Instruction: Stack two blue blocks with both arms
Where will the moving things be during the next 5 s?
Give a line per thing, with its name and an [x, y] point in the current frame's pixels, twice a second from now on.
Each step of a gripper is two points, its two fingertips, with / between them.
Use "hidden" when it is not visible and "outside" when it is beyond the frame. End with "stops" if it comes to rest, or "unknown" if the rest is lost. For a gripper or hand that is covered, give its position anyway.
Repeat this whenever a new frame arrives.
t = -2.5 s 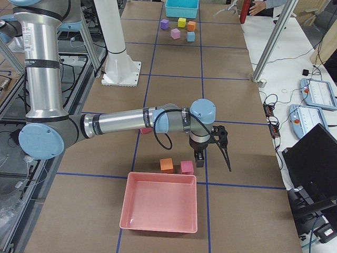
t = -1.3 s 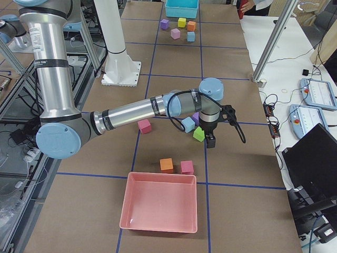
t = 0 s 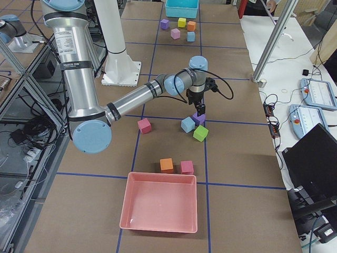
robot's right gripper: [191, 105]/[199, 116] [188, 107]/[195, 117] [185, 113]/[193, 121] [184, 113]/[191, 122] [183, 113]/[191, 123] [183, 114]/[191, 124] [185, 114]/[193, 124] [185, 115]/[193, 125] [185, 117]/[193, 127] stops

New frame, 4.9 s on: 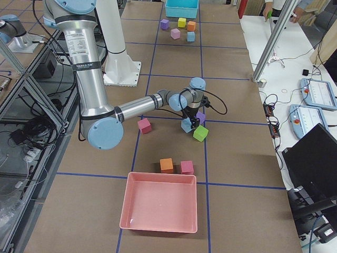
light blue block: [188, 124] [188, 125] [188, 125] [188, 126] [188, 122] [189, 115] [189, 106] [187, 94] [184, 84] [180, 80] [176, 75]
robot's left gripper: outside outside outside outside outside [195, 2]/[195, 7] [195, 13]/[195, 17] [196, 19]/[197, 24] [196, 24]/[198, 29] [196, 28]/[198, 33] [194, 30]/[195, 35]
robot's right gripper: [184, 118]/[192, 128] [185, 121]/[193, 130] [186, 122]/[192, 130] [186, 123]/[191, 129] [186, 119]/[192, 125] [187, 116]/[192, 122] [186, 105]/[191, 111] [187, 90]/[190, 96] [183, 79]/[185, 85] [180, 73]/[181, 80] [176, 72]/[176, 78]

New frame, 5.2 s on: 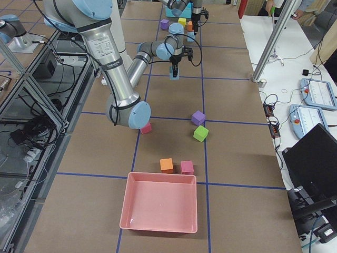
light blue block: [174, 73] [169, 73] [167, 73] [165, 72] [165, 72] [169, 72] [173, 71] [176, 71] stops
robot's left gripper: [193, 30]/[195, 35] [192, 31]/[193, 37] [190, 32]/[192, 38] [190, 35]/[191, 39] [191, 36]/[191, 39] [191, 37]/[192, 40] [192, 37]/[192, 40] [192, 37]/[192, 40] [192, 37]/[193, 40] [192, 37]/[193, 40] [194, 33]/[194, 36]
robot's right gripper: [174, 71]/[175, 77] [170, 71]/[170, 77] [167, 71]/[167, 77] [165, 72]/[164, 78] [165, 70]/[165, 75] [169, 71]/[169, 76] [173, 70]/[173, 75] [176, 70]/[176, 74] [177, 70]/[177, 75] [178, 66]/[178, 74] [179, 60]/[179, 69]

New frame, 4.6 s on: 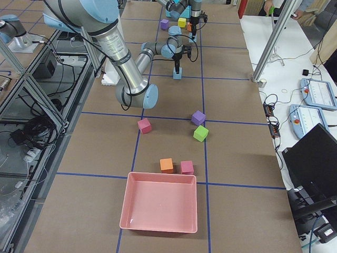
light blue block: [193, 37] [197, 38] [201, 38] hidden hidden hidden hidden hidden [178, 66] [178, 66] hidden
robot's left gripper: [192, 36]/[193, 39] [195, 33]/[195, 36] [200, 40]/[201, 43] [195, 51]/[196, 54] [189, 59]/[189, 63] [186, 61]/[186, 65] [184, 62]/[184, 66] [182, 63]/[182, 67] [179, 64]/[179, 68] stops
robot's right gripper: [178, 65]/[178, 73] [181, 61]/[181, 71] [194, 68]/[194, 78] [199, 74]/[201, 86] [199, 76]/[200, 88] stops

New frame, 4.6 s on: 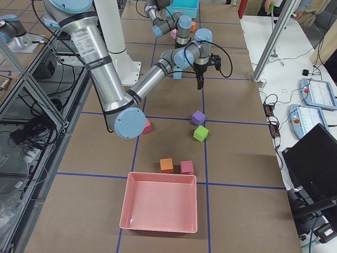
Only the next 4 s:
robot's left gripper: [179, 64]/[179, 68] [179, 61]/[178, 68] [180, 57]/[180, 63] [191, 45]/[190, 50] [204, 23]/[202, 27] outside/[206, 3] outside outside outside
robot's right gripper: [197, 78]/[199, 89] [197, 78]/[199, 89] [197, 78]/[199, 89] [199, 84]/[202, 95] [207, 103]/[211, 116] [206, 123]/[207, 138] [191, 144]/[190, 160] [183, 150]/[181, 167] [182, 150]/[180, 167]

